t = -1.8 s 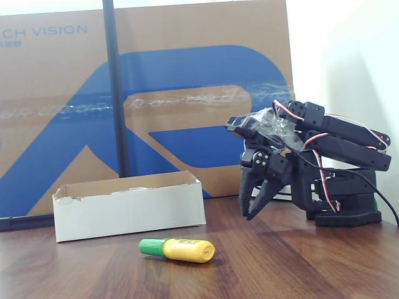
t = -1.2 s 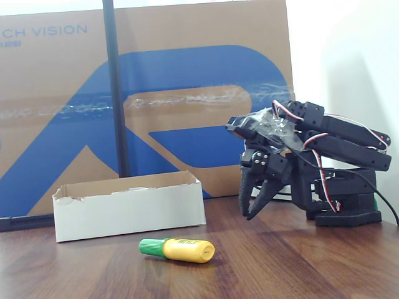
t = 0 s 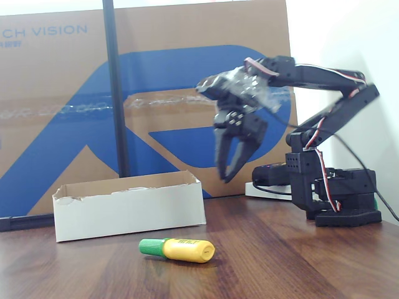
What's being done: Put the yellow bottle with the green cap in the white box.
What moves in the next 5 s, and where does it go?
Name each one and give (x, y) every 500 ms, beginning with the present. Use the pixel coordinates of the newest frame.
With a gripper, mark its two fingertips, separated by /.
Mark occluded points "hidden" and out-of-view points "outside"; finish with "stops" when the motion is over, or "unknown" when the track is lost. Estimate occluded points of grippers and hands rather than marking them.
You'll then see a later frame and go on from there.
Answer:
yellow bottle with green cap: (178, 250) (178, 250) (178, 250) (178, 250) (178, 250) (178, 250) (178, 247) (182, 236) (186, 224) (187, 204) (175, 151)
black robot gripper: (222, 179)/(226, 183) (208, 192)/(219, 198) (194, 205)/(213, 213) (185, 213)/(211, 222) (180, 215)/(212, 220) (172, 217)/(210, 217) (167, 219)/(208, 217) (178, 227)/(208, 224) (189, 234)/(209, 231) (193, 229)/(204, 226) (168, 173)/(181, 175)

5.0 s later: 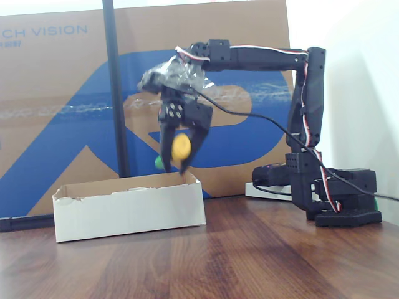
yellow bottle with green cap: (175, 151) (168, 154) (161, 156) hidden hidden hidden hidden hidden hidden hidden hidden
black robot gripper: (168, 173)/(181, 175) (159, 172)/(171, 175) (150, 172)/(160, 175) (149, 179)/(162, 183) (147, 187)/(164, 190) (146, 194)/(166, 197) (166, 177)/(179, 181) (186, 160)/(192, 164) (187, 148)/(190, 152) (176, 139)/(176, 144) (213, 183)/(216, 186)

